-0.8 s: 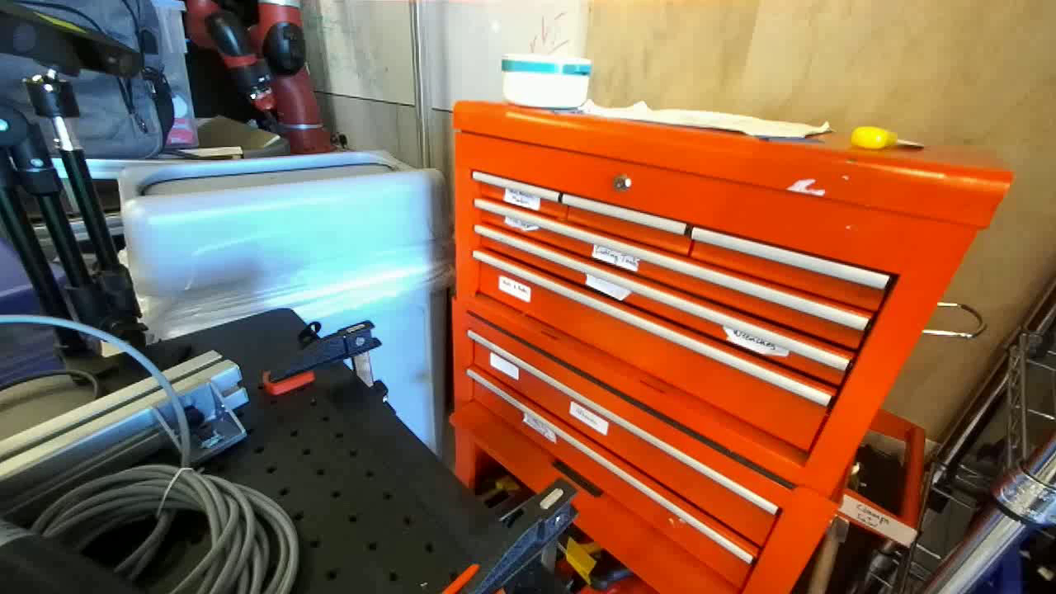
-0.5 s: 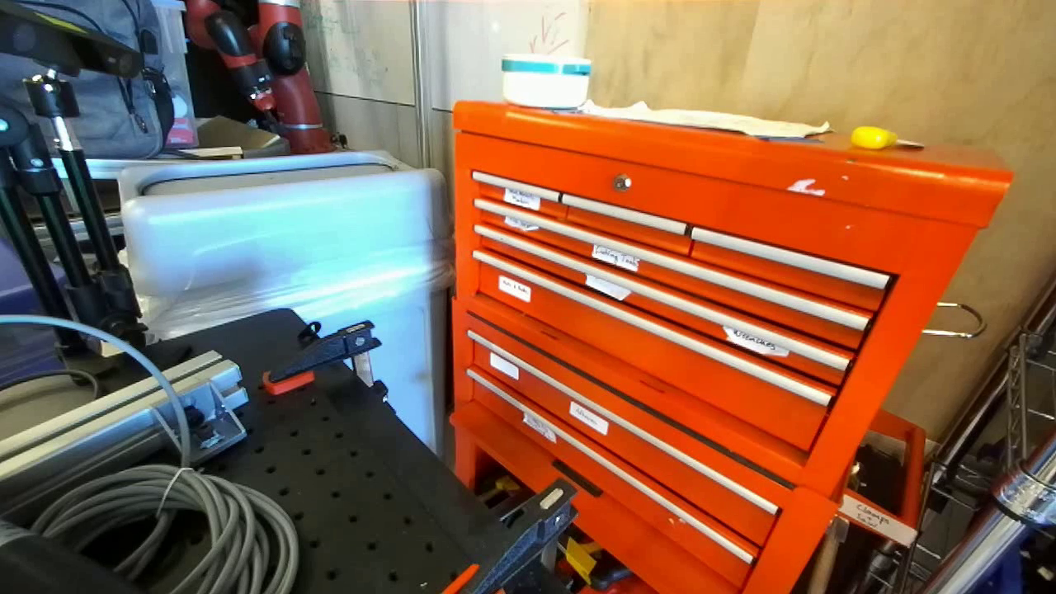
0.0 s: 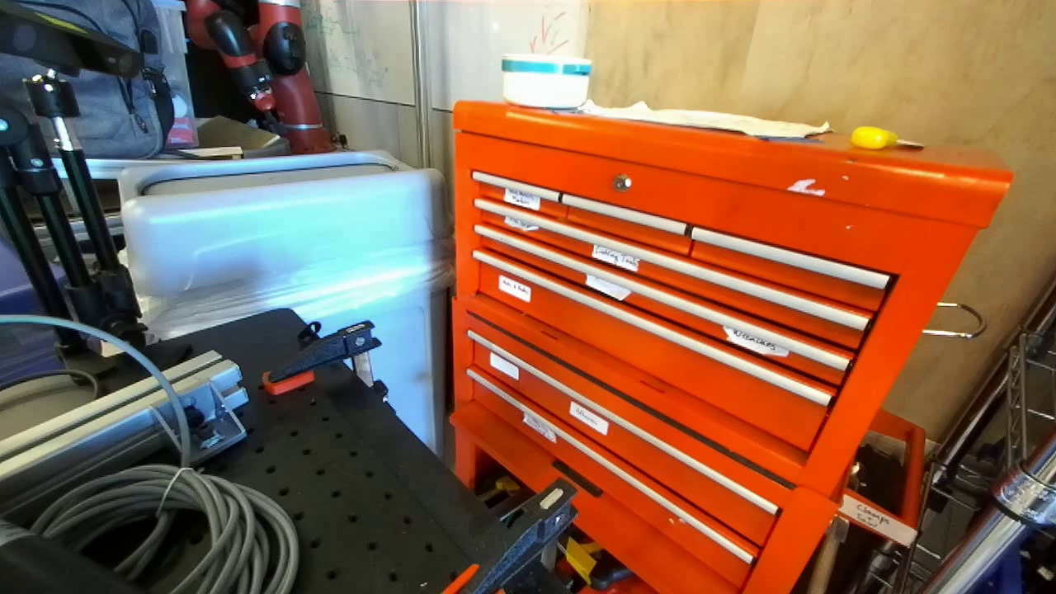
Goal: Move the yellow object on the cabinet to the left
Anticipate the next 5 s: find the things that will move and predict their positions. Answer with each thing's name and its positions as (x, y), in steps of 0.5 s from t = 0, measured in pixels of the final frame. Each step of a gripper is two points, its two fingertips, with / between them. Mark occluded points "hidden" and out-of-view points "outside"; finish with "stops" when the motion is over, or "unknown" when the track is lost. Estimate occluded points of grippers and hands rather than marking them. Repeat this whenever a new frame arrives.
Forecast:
yellow-handled screwdriver: (879, 139) (879, 139) (879, 139) (879, 139) (879, 137) (877, 135) (873, 100) (798, 43) (692, 47) (643, 105) (640, 110)
black robot gripper: outside (777, 18)/(954, 21) (787, 45)/(941, 54) (803, 89)/(928, 104) (825, 114)/(917, 128) (855, 126)/(902, 136) (868, 99)/(894, 107) (795, 44)/(817, 51) (692, 50)/(709, 57) (645, 104)/(661, 109) (643, 78)/(693, 92)

